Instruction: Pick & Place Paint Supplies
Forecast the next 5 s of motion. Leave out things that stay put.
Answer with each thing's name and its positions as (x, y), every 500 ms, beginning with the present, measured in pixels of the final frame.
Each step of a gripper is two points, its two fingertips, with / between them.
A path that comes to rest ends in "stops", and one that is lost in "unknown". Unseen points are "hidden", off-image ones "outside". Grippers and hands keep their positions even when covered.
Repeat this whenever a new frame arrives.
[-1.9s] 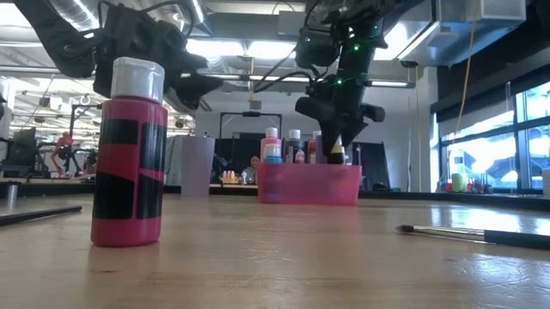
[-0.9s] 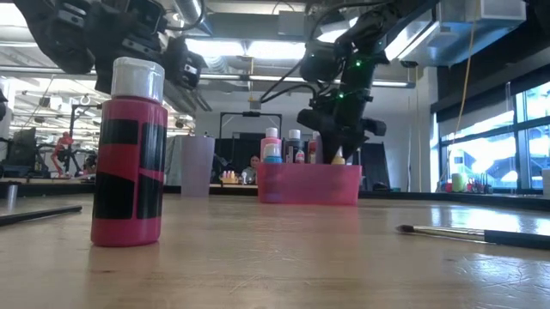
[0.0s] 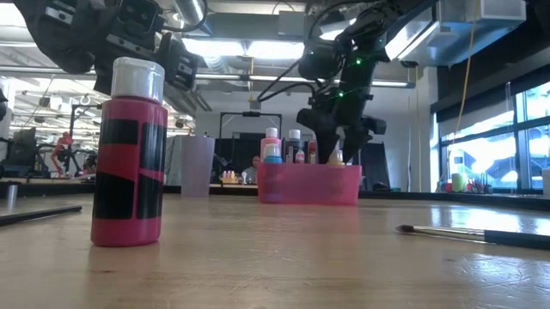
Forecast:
robot's left gripper: (169, 38)/(120, 15) (182, 54)/(139, 30) (187, 23)/outside (167, 32)/(118, 20) (55, 41)/outside (9, 160)/outside outside outside outside outside outside
robot's right gripper: (321, 163)/(340, 163) (330, 143)/(350, 139) (341, 97)/(359, 91) (354, 37)/(377, 43) outside/(374, 8) outside outside outside outside outside outside

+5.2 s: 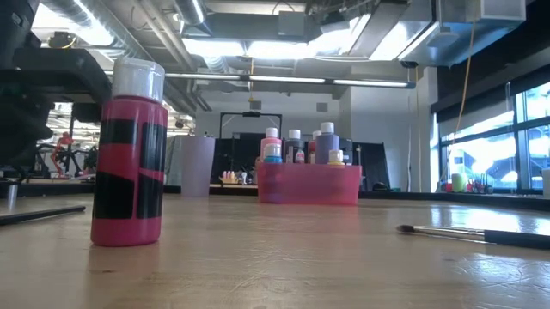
thin black paintbrush: (33, 215) (33, 215) (33, 215) (33, 215) (33, 215) (33, 215) (30, 215) (25, 215) (19, 214) (25, 204) (50, 178)

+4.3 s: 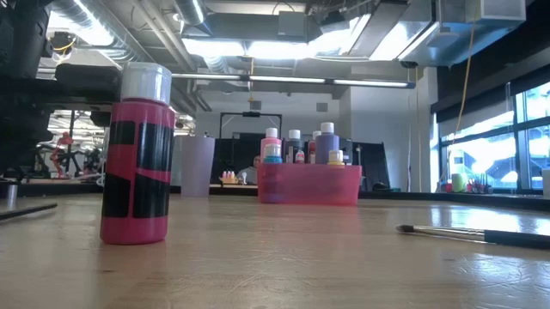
thin black paintbrush: (15, 214) (40, 188) (64, 163) (110, 109) (188, 12) (195, 41) (197, 100) (201, 133) (201, 143) (199, 160) (198, 163)
robot's left gripper: outside outside (47, 200)/(46, 200) (132, 103)/(132, 103) outside (197, 9)/(197, 9) (200, 66)/(200, 66) (206, 94)/(206, 94) (208, 107)/(209, 107) (212, 97)/(218, 94) (221, 50)/(219, 38)
robot's right gripper: outside outside outside outside outside outside (278, 27)/(304, 36) (268, 63)/(294, 65) stops

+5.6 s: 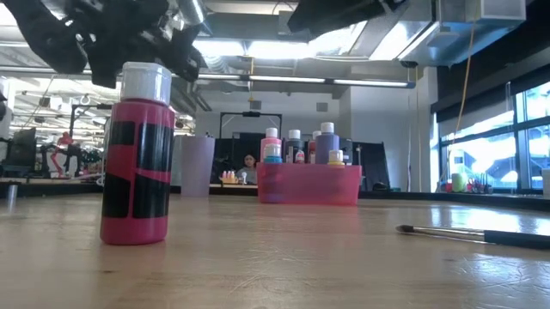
magenta paint bottle with black tape: (139, 155) (139, 155) (139, 155) (139, 155) (139, 155) (139, 155) (139, 155) (139, 155) (144, 156) (157, 156) (166, 151)
robot's left gripper: (198, 29)/(170, 8) (171, 122)/(138, 110) (155, 131)/(116, 114) (152, 183)/(95, 166) (153, 191)/(83, 183) (184, 180)/(120, 179) (184, 179)/(121, 178) (184, 180)/(121, 177) (184, 179)/(129, 177) (177, 178)/(145, 177) (174, 178)/(149, 177)
robot's right gripper: (291, 27)/(313, 32) outside/(331, 4) outside outside outside outside stops

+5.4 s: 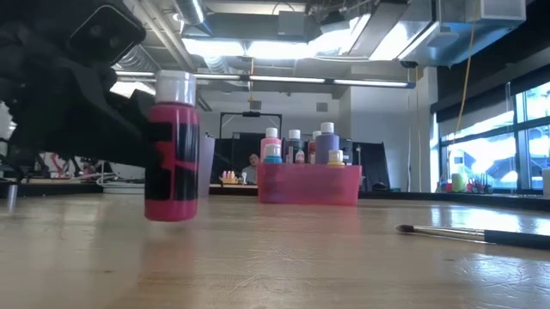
magenta paint bottle with black tape: (173, 148) (212, 103) (243, 53) (255, 37) (272, 15) (273, 15) (275, 14) (281, 17) (306, 36) (321, 47) hidden
robot's left gripper: (185, 166)/(166, 166) (219, 118)/(207, 120) (245, 76)/(238, 75) (256, 60)/(251, 55) (274, 28)/(271, 19) (276, 26)/(274, 17) (276, 27)/(274, 17) (276, 27)/(273, 17) (277, 28)/(273, 20) (261, 55)/(259, 58) (219, 135)/(208, 140)
robot's right gripper: outside outside outside outside outside outside outside outside outside (318, 33)/(325, 45) (306, 35)/(313, 45)

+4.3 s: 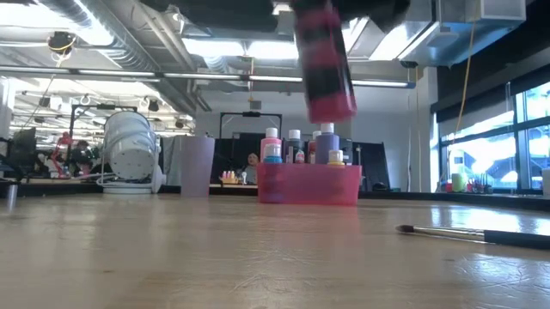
magenta paint bottle with black tape: (321, 47) hidden hidden hidden (326, 31) (339, 121) (341, 132) (343, 143) (347, 157) (343, 167) (341, 174)
robot's left gripper: (277, 30)/(272, 19) (235, 114)/(225, 116) (199, 154)/(185, 163) (194, 122)/(181, 132) (164, 103)/(163, 110) (172, 106)/(169, 107) stops
robot's right gripper: (290, 9)/(296, 25) (321, 10)/(328, 22) (265, 28)/(270, 40) outside (313, 11)/(319, 15) (327, 106)/(334, 107) (333, 116)/(341, 115) (334, 127)/(342, 127) (338, 139)/(346, 141) (331, 156)/(339, 158) (327, 159)/(335, 161)

